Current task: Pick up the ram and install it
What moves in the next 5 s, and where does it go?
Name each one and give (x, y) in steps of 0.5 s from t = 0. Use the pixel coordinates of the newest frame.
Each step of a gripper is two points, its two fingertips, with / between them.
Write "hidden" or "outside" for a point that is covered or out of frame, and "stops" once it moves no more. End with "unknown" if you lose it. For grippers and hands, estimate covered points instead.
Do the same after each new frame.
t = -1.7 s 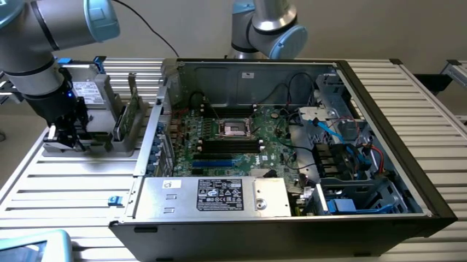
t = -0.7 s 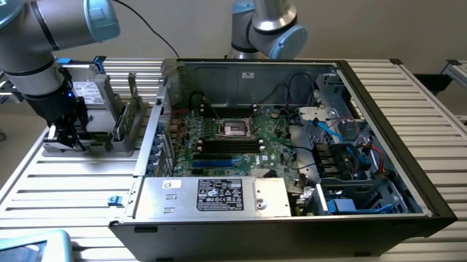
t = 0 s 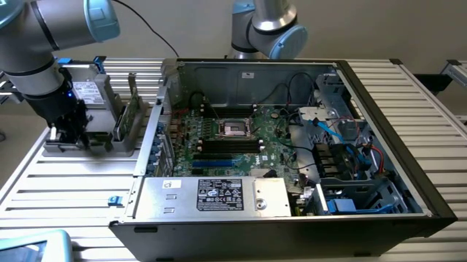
green RAM stick: (76, 146) (76, 146) (75, 146) (74, 144) (71, 138) (67, 133) (63, 127) (60, 121) (57, 114) (55, 107) (58, 100)
gripper: (83, 142)/(81, 146) (83, 144)/(82, 145) (83, 144)/(82, 145) (81, 141)/(81, 142) (78, 137)/(78, 138) (75, 132)/(74, 133) (71, 125)/(70, 126) (66, 118)/(66, 119) (62, 111)/(62, 112) (63, 105)/(62, 106) (65, 96)/(64, 97)

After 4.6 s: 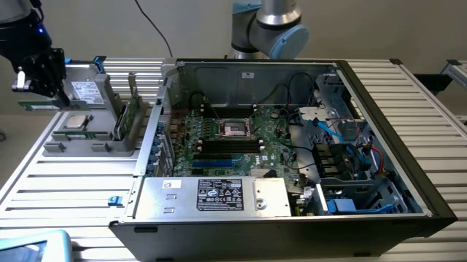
green RAM stick: (54, 106) (59, 99) (64, 92) (69, 83) (74, 76) (84, 72) (95, 70) (107, 69) (118, 69) (130, 68) (142, 68)
gripper: (63, 103)/(62, 104) (65, 95)/(65, 96) (73, 88)/(72, 89) (80, 81)/(79, 82) (84, 72)/(84, 73) (94, 67)/(93, 68) (106, 67)/(105, 68) (117, 66)/(117, 67) (129, 65)/(128, 66) (141, 65)/(141, 66) (154, 65)/(153, 66)

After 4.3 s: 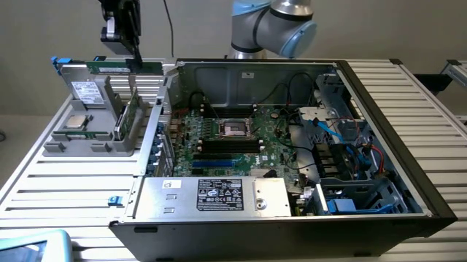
green RAM stick: (125, 68) (137, 68) (150, 68) (163, 68) (175, 68) (188, 68) (200, 68) (212, 68) (220, 70) (225, 69) (228, 69)
gripper: (136, 65)/(136, 66) (149, 65)/(148, 66) (161, 65)/(161, 66) (174, 65)/(174, 66) (187, 65)/(186, 66) (199, 65)/(199, 66) (212, 65)/(212, 66) (223, 66)/(223, 67) (231, 67)/(231, 68) (237, 67)/(238, 68) (239, 65)/(239, 66)

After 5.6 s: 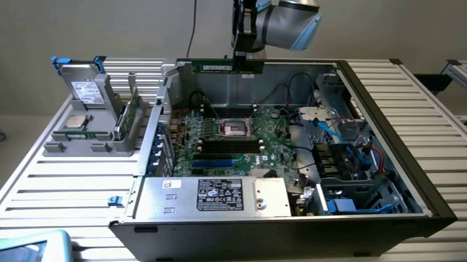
green RAM stick: (228, 67) (228, 68) (228, 69) (228, 70) (228, 71) (228, 73) (228, 77) (228, 80) (229, 84) (229, 87) (229, 91)
gripper: (238, 63)/(239, 64) (238, 63)/(239, 63) (238, 63)/(239, 64) (238, 64)/(239, 65) (239, 67)/(239, 68) (239, 71)/(239, 71) (239, 74)/(239, 75) (239, 77)/(239, 78) (239, 81)/(239, 81) (239, 85)/(239, 85) (239, 88)/(239, 89)

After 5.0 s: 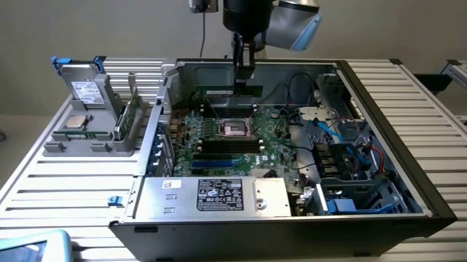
green RAM stick: (229, 91) (229, 93) (230, 96) (230, 98) (231, 100) (231, 104) (231, 107) (231, 110) (231, 113) (231, 116) (231, 118)
gripper: (239, 88)/(239, 89) (240, 92)/(240, 93) (240, 95)/(240, 96) (240, 97)/(240, 98) (240, 97)/(240, 98) (240, 101)/(240, 101) (240, 104)/(240, 105) (240, 107)/(240, 108) (239, 110)/(239, 111) (239, 114)/(239, 115) (240, 117)/(240, 118)

